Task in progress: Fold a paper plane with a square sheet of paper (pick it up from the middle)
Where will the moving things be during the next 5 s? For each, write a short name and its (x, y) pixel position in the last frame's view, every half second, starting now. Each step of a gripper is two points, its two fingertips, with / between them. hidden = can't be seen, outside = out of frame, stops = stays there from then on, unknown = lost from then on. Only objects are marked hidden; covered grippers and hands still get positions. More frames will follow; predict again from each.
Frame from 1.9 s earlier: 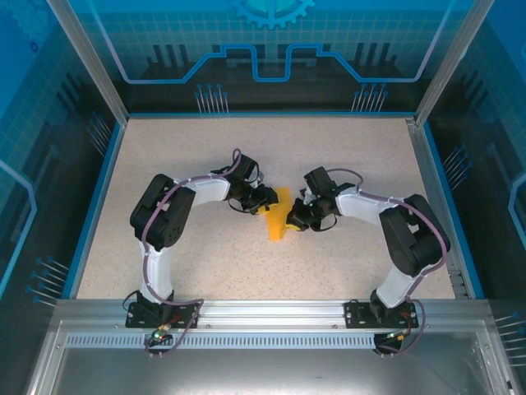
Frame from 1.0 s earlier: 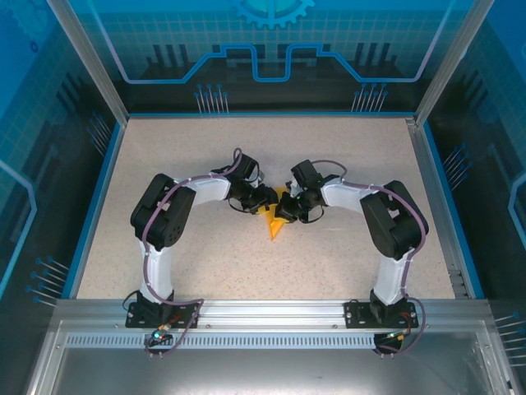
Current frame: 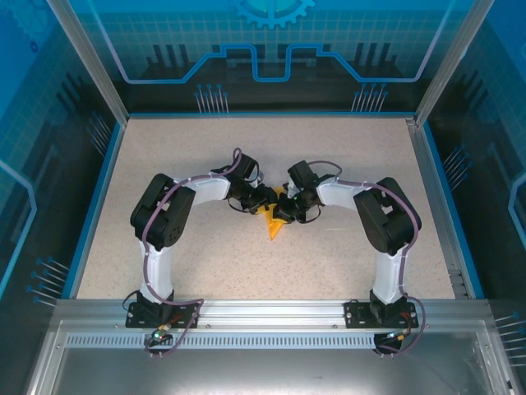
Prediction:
robot's left gripper: (268, 210)/(276, 205) (268, 210)/(276, 205) (268, 210)/(276, 205) (267, 210)/(276, 205) (268, 210)/(275, 206) (268, 210)/(274, 206) (260, 198)/(267, 193) (253, 202)/(260, 197) (257, 204)/(264, 200) (268, 208)/(269, 207) (269, 214)/(269, 214)

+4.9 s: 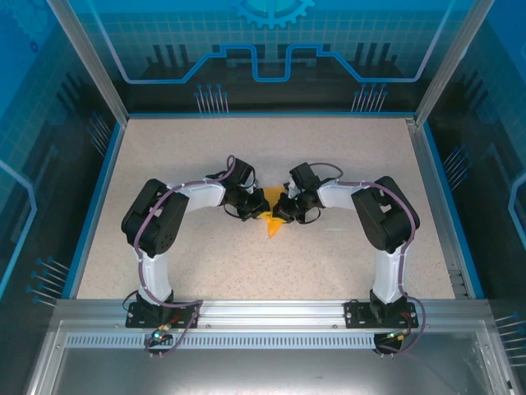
robot's right gripper: (273, 219)/(273, 219) (273, 218)/(273, 218) (282, 214)/(282, 214) (284, 217)/(284, 217) (286, 212)/(286, 212) (288, 212)/(288, 212) (292, 208)/(292, 208) (276, 216)/(276, 216) (272, 229)/(272, 229) stops

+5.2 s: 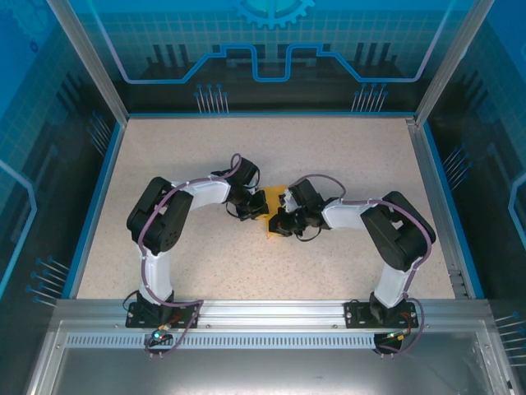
robot's left gripper: (265, 216)/(265, 216) (265, 216)/(265, 216) (265, 216)/(265, 216) (265, 216)/(265, 216) (265, 216)/(265, 216) (265, 214)/(265, 213) (265, 218)/(265, 217) (272, 226)/(272, 226) (268, 229)/(269, 229) (270, 233)/(270, 233) (269, 236)/(269, 236)

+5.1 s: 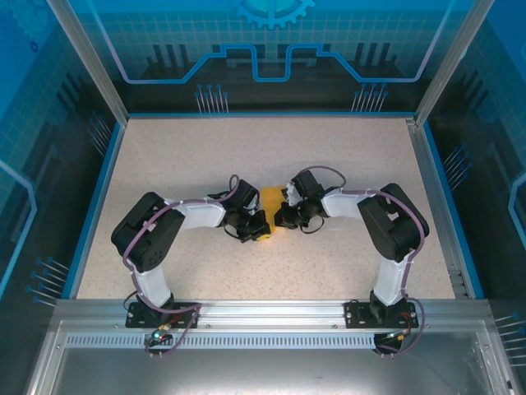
robot's right gripper: (275, 225)/(275, 225) (273, 223)/(273, 223) (278, 221)/(278, 221) (297, 203)/(297, 203) (276, 215)/(276, 215) (277, 221)/(277, 221) (277, 221)/(277, 221) (276, 220)/(276, 220) (271, 219)/(271, 219) (281, 215)/(281, 215) (296, 197)/(298, 197)

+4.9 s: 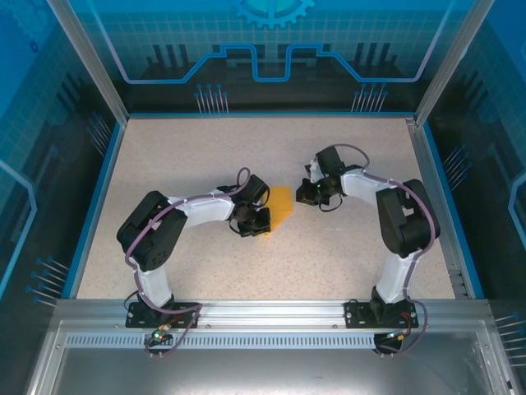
orange folded paper: (276, 207) (276, 207) (276, 207) (276, 207) (278, 203) (281, 192) (280, 207) (279, 212) stops
robot's left gripper: (266, 233)/(266, 232) (271, 213)/(273, 213) (267, 215)/(267, 215) (266, 216)/(266, 216) (266, 216)/(266, 216) (251, 200)/(263, 195) (237, 208)/(256, 204) (253, 214)/(271, 220) (259, 214)/(272, 222) (263, 218)/(271, 224) (266, 220)/(268, 222)
robot's right gripper: (297, 200)/(297, 200) (288, 206)/(296, 209) (284, 211)/(293, 215) (283, 210)/(290, 215) (280, 212)/(282, 213) (287, 199)/(287, 199) (279, 206)/(279, 206) (278, 212)/(278, 212) (279, 214)/(279, 214) (276, 213)/(276, 213) (275, 203)/(287, 215)

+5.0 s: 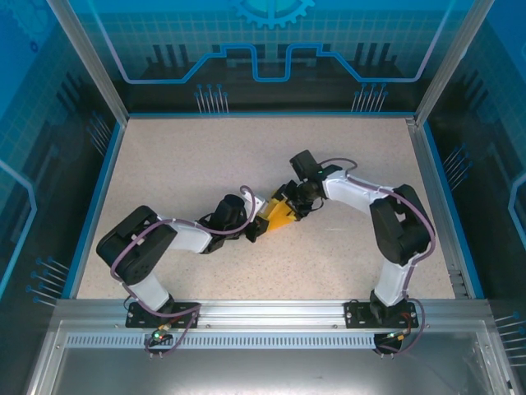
robot's right gripper: (276, 203)/(288, 215) (278, 202)/(290, 209) (277, 209)/(285, 213) (276, 212)/(284, 216) stops

